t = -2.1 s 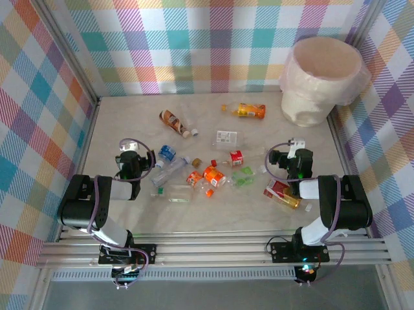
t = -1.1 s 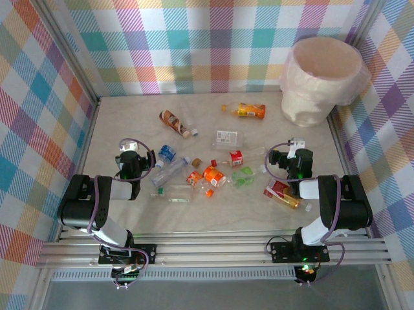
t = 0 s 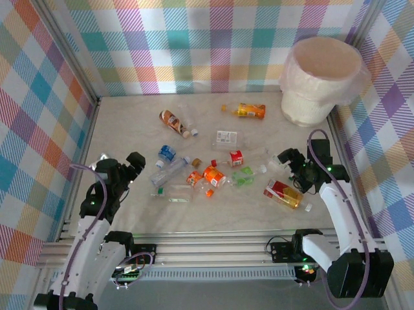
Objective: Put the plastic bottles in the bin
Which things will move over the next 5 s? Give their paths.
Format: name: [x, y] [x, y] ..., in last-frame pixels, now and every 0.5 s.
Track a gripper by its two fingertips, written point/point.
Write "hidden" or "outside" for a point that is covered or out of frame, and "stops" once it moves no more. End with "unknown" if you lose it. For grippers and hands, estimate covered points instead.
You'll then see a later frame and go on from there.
red and gold labelled bottle: [285, 195] [285, 195] [287, 196] [292, 191] [294, 174] [297, 157] [307, 113] [319, 62] [326, 42] [317, 49] [317, 52]
robot's left gripper: [124, 173]/[139, 157] [131, 188]/[143, 170] [133, 187]/[144, 168] [137, 188]/[149, 169] [152, 173]/[167, 159] [175, 155]/[190, 148] [175, 155]/[190, 145] [163, 159]/[179, 147] [153, 166]/[170, 154] [151, 173]/[170, 161] [151, 174]/[170, 162]
robot's right gripper: [282, 159]/[295, 179] [282, 185]/[282, 210] [284, 184]/[281, 206] [285, 190]/[283, 209] [289, 186]/[291, 202] [288, 156]/[296, 167] [296, 102]/[306, 112] [311, 50]/[322, 62] [320, 35]/[331, 47] [309, 46]/[324, 54] [307, 53]/[325, 61]

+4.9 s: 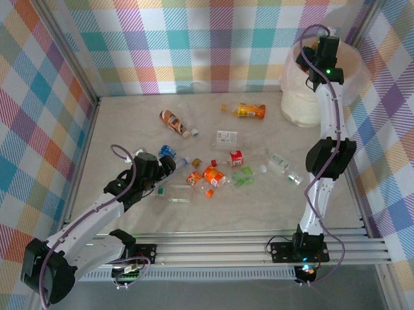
clear bottle with green neck band: [173, 193] [173, 193] [173, 193] [173, 193] [173, 193] [173, 193] [176, 182] [198, 155] [227, 138] [229, 136] [231, 135]
robot's left gripper: [151, 174]/[169, 162] [153, 173]/[172, 161] [150, 191]/[166, 173] [157, 203]/[167, 181] [168, 205]/[173, 183] [172, 200]/[174, 185] [166, 195]/[169, 182] [196, 138]/[204, 130] [228, 137]/[237, 132] stops
robot's right gripper: [306, 54]/[324, 62] [308, 50]/[331, 59] [293, 98]/[314, 108] [279, 138]/[293, 147] [277, 142]/[288, 153] [275, 144]/[286, 154] [269, 147]/[278, 155] [247, 157]/[255, 156] [233, 153]/[244, 145] [224, 150]/[235, 139] [226, 148]/[234, 141]

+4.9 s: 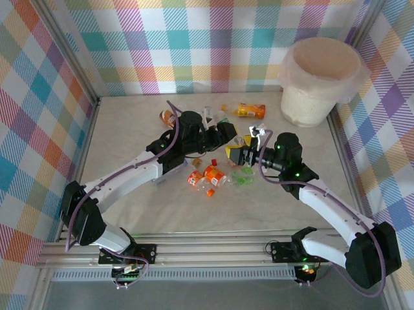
clear bottle with green neck band: [230, 135] [232, 135] [248, 117] [283, 74] [309, 55] hidden hidden hidden hidden hidden hidden
robot's left gripper: [228, 137]/[237, 132] [218, 137]/[235, 129] [186, 143]/[206, 134] [166, 158]/[188, 149] [155, 166]/[177, 156] [151, 167]/[172, 155] [143, 168]/[164, 154] [142, 171]/[160, 155] [145, 188]/[157, 168] [158, 190]/[161, 168] [161, 190]/[162, 173]
robot's right gripper: [226, 148]/[234, 141] [227, 149]/[236, 142] [238, 129]/[249, 126] [277, 74]/[289, 77] [307, 47]/[316, 56] [312, 48]/[324, 65] [304, 57]/[318, 75] [271, 112]/[286, 116] [258, 152]/[271, 153] stops

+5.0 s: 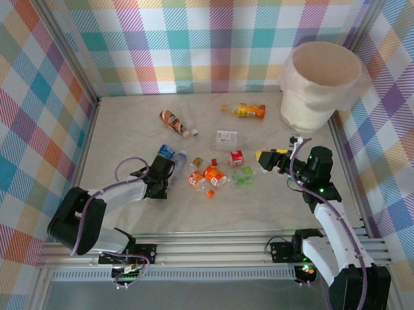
clear bluish bottle: [174, 170] [174, 170] [174, 170] [174, 170] [195, 158] [217, 147] [238, 136] [241, 134] [243, 132] [244, 119] [276, 77]
robot's left gripper: [161, 190]/[162, 173] [147, 181]/[160, 162] [156, 176]/[176, 175] [161, 183]/[175, 183] [172, 172]/[183, 173] [210, 151]/[219, 154] [230, 151]/[238, 155] [233, 150]/[242, 155] [234, 149]/[245, 156] [212, 147]/[233, 155] [171, 161]/[194, 153]
robot's right gripper: [258, 152]/[270, 151] [257, 153]/[270, 151] [256, 152]/[269, 151] [255, 152]/[268, 150] [254, 140]/[266, 142] [243, 129]/[250, 131] [234, 129]/[242, 128] [234, 123]/[241, 122] [234, 123]/[240, 122] [233, 108]/[242, 108] [270, 60]/[280, 64]

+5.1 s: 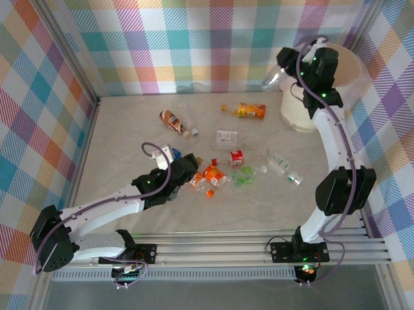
clear bluish bottle: [285, 68] [309, 60] [317, 57] hidden hidden hidden hidden hidden hidden hidden hidden
blue labelled bottle: [174, 155] [174, 155] [174, 156] [173, 155] [173, 155] [174, 155] [175, 155] [175, 154] [175, 153] [172, 152] [195, 143]
robot's left gripper: [166, 166]/[188, 157] [154, 177]/[175, 164] [157, 178]/[177, 166] [160, 179]/[180, 168] [165, 179]/[185, 168] [164, 165]/[185, 154] [160, 155]/[182, 153] [166, 155]/[184, 158] [168, 157]/[182, 160] [166, 156]/[179, 157] [193, 145]/[205, 147]
robot's right gripper: [282, 51]/[292, 57] [329, 38]/[334, 50] [335, 42]/[339, 55] [331, 47]/[337, 64] [317, 44]/[330, 60] [300, 71]/[319, 80] [278, 126]/[292, 132] [273, 132]/[283, 139] [268, 137]/[275, 144] [264, 138]/[270, 145] [256, 136]/[262, 141]

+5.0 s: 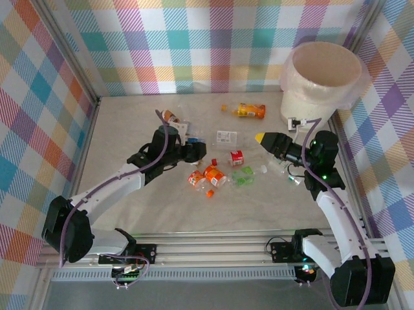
blue labelled bottle: [195, 143] [231, 143] [243, 140] [246, 142] [253, 134] [265, 111] [277, 87] [285, 73] hidden hidden hidden
robot's left gripper: [192, 145]/[204, 146] [229, 148]/[237, 151] [243, 146]/[249, 151] [245, 149]/[251, 154] [248, 151]/[254, 157] [247, 150]/[255, 157] [214, 143]/[234, 148] [189, 148]/[212, 148] [185, 149]/[208, 148] [189, 155]/[212, 154] [190, 154]/[213, 153]
robot's right gripper: [256, 136]/[262, 141] [249, 140]/[254, 138] [249, 133]/[256, 129] [247, 132]/[258, 133] [244, 135]/[250, 134] [246, 133]/[251, 133] [263, 98]/[275, 100] [293, 48]/[310, 49] [320, 48]/[335, 52] [328, 65]/[344, 69] [317, 76]/[332, 80]

